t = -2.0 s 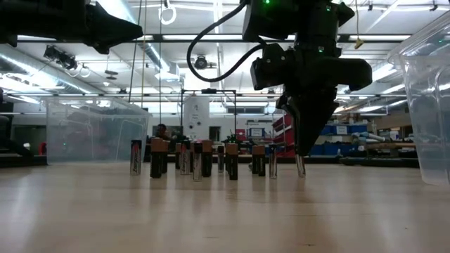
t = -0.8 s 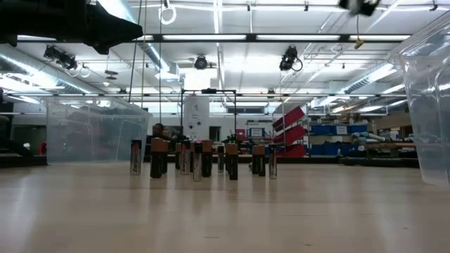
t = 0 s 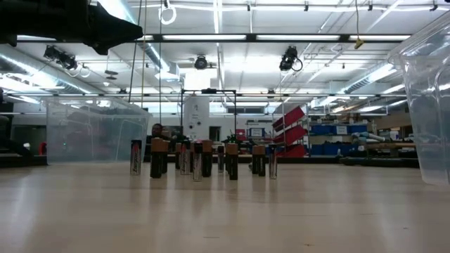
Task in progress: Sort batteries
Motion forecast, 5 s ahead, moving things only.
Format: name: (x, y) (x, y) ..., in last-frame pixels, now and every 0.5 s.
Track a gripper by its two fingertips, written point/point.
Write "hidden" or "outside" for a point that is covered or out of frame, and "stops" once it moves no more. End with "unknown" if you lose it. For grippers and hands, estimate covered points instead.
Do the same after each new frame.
robot's left gripper: (142, 35)/(142, 31) (142, 35)/(142, 32) (142, 35)/(142, 32) (142, 35)/(142, 32) (142, 36)/(142, 32) (142, 36)/(142, 33) (142, 37)/(142, 34) (142, 39)/(142, 35) (142, 44)/(141, 41) stops
robot's right gripper: outside outside outside outside outside outside (300, 16)/(298, 27) (270, 89)/(265, 93) (274, 120)/(268, 121) (267, 136)/(262, 135) (274, 156)/(268, 154)

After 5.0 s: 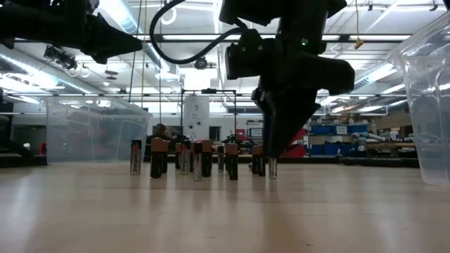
thin silver battery: (273, 162) (273, 162) (273, 162) (279, 119) hidden hidden hidden hidden hidden hidden hidden
robot's right gripper: (274, 156)/(268, 154) (274, 156)/(269, 154) (272, 155)/(270, 154) (272, 131)/(272, 131) (341, 6)/(340, 8) outside outside outside outside/(309, 5) (218, 40)/(218, 44) (197, 96)/(197, 98)

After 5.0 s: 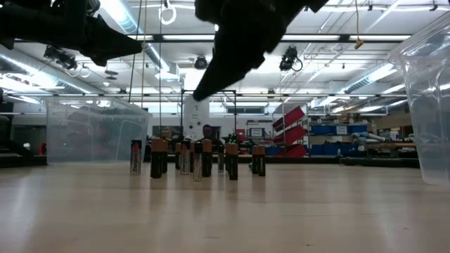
thin silver battery: (198, 162) (198, 162) (198, 162) (198, 162) (197, 159) (192, 145) (187, 130) (238, 45) hidden hidden hidden
robot's right gripper: (197, 96)/(197, 98) (194, 129)/(193, 130) (195, 142)/(195, 141) (194, 141)/(193, 140) (192, 161)/(192, 159) (191, 162)/(191, 161) (184, 145)/(184, 145) (226, 27)/(225, 29) outside outside outside

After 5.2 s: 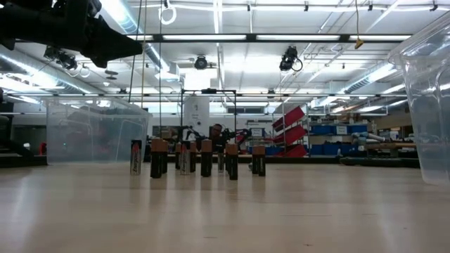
silver Energizer AA battery: (185, 157) (185, 157) (185, 157) (185, 157) (185, 157) (185, 157) (185, 157) (185, 157) (185, 157) (186, 157) (186, 141)
black and copper battery: (207, 158) (207, 158) (207, 158) (207, 158) (207, 158) (207, 158) (209, 158) (222, 161) (233, 168) (239, 171) (238, 171)
robot's left gripper: (142, 51)/(142, 48) (142, 50)/(142, 46) (140, 61)/(139, 57) stops
robot's right gripper: outside outside outside (190, 54)/(193, 57) (177, 111)/(184, 113) (181, 130)/(190, 131) (179, 146)/(186, 145) (185, 152)/(189, 150) (184, 150)/(187, 150) stops

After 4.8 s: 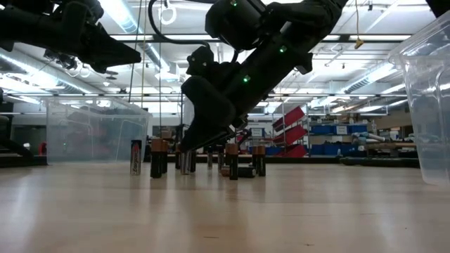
silver Energizer AA battery: (186, 157) (186, 117) (186, 92) hidden hidden hidden hidden hidden hidden hidden hidden
robot's left gripper: (141, 60)/(140, 57) (141, 60)/(140, 57) (141, 60)/(140, 56) (141, 58)/(140, 55) (141, 56)/(141, 52) (141, 56)/(141, 52) (131, 65)/(125, 60) (118, 81)/(109, 75) (131, 109)/(123, 104) (134, 139)/(128, 137) (130, 155)/(123, 153)
robot's right gripper: (182, 149)/(186, 148) (182, 146)/(184, 146) (218, 10)/(218, 14) outside outside outside outside (366, 2)/(365, 9) outside/(355, 4) stops

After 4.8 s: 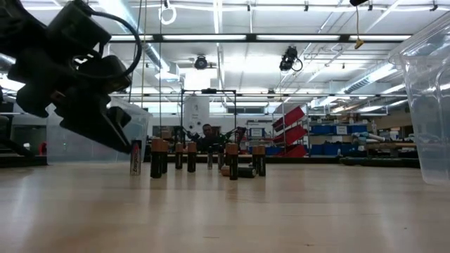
robot's left gripper: (131, 152)/(124, 150) (136, 152)/(127, 150) (143, 146)/(133, 142) (147, 142)/(138, 139) (146, 145)/(137, 141) (145, 150)/(136, 147) (147, 149)/(138, 147) (147, 149)/(139, 147) (144, 150)/(139, 149) (141, 149)/(138, 149) (141, 148)/(138, 147)

